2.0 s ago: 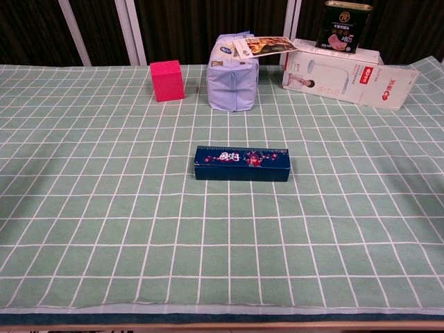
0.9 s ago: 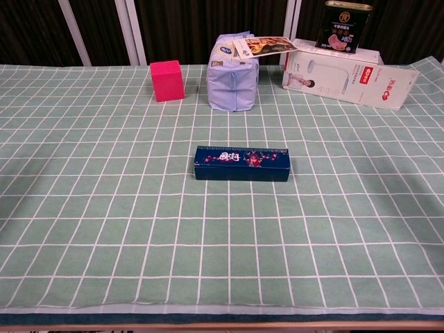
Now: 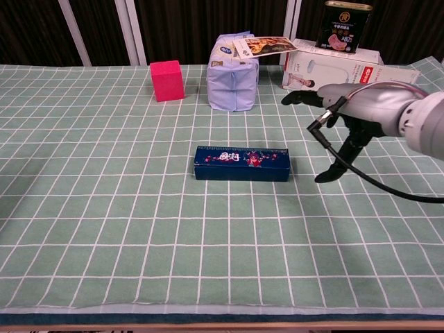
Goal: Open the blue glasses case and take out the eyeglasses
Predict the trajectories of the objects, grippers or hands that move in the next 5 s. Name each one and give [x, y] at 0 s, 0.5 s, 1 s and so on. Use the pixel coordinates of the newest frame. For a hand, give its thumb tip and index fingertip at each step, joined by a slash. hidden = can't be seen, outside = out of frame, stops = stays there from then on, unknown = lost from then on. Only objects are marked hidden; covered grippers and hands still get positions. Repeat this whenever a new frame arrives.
five-fingered robot hand: [316, 180]/[282, 103] [277, 182]/[249, 116] [261, 181]/[237, 126] [248, 180]/[228, 137] [240, 181]/[224, 144] [231, 182]/[218, 148] [230, 182]/[215, 150] [234, 184]/[219, 151] [233, 184]/[219, 152] [237, 176]/[222, 146] [248, 161]/[231, 130]

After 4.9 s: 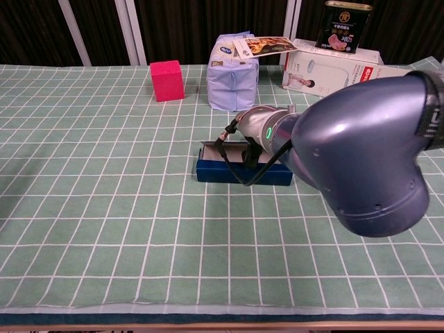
blue glasses case: [244, 164] [245, 160] [245, 159] [245, 159] [245, 159] [243, 162] [233, 179] [244, 208] [286, 214] [304, 210] [307, 208]
wire-framed eyeglasses: hidden hidden hidden hidden hidden hidden hidden [265, 203] [296, 195] [303, 188] [302, 185]
five-fingered robot hand: [248, 166]/[230, 137] [247, 141]/[233, 102] [251, 138]/[234, 94] [250, 168]/[233, 127] [230, 187]/[220, 146] [225, 203]/[217, 162] [240, 228]/[227, 186] [295, 252]/[273, 209] [353, 234]/[330, 196] [352, 215]/[330, 184] [340, 203]/[320, 171]

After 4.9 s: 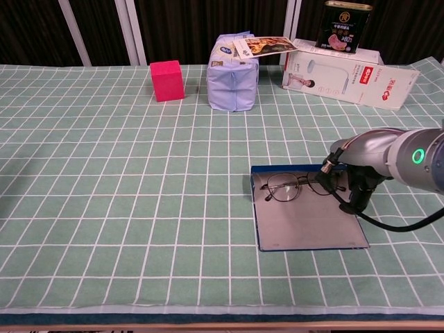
blue glasses case: [307, 208] [307, 208] [307, 208] [307, 208] [308, 209] [308, 209] [309, 210] [309, 212] [308, 210] [291, 196] [273, 179]
wire-framed eyeglasses: [302, 185] [302, 185] [302, 185] [302, 185] [303, 186] [303, 186] [304, 187] [304, 189] [303, 186] [287, 171] [273, 157]
five-fingered robot hand: [341, 207]/[321, 178] [335, 183]/[316, 147] [321, 182]/[307, 160] [309, 181]/[299, 166] [308, 181]/[299, 167] [307, 180]/[300, 168] [308, 181]/[301, 169] [307, 180]/[301, 169] [306, 177]/[299, 166] [291, 163]/[284, 150] [278, 150]/[272, 134]

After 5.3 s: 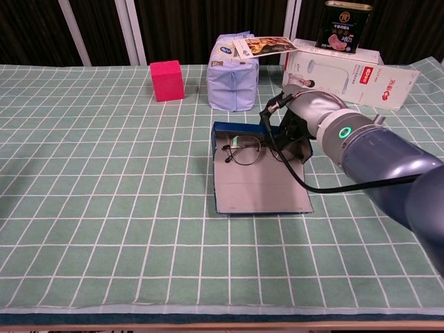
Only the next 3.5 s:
blue glasses case: [262, 169] [257, 172] [255, 160] [236, 140] [225, 128] [225, 133] stops
wire-framed eyeglasses: [264, 148] [277, 194] [277, 182] [268, 180] [268, 189] stops
five-fingered robot hand: [270, 142]/[264, 125] [264, 147]/[258, 127] [262, 136]/[255, 116] [244, 118]/[239, 95] [233, 109]/[228, 85] [223, 111]/[222, 49] [246, 113]/[246, 43] [438, 171]/[418, 78]

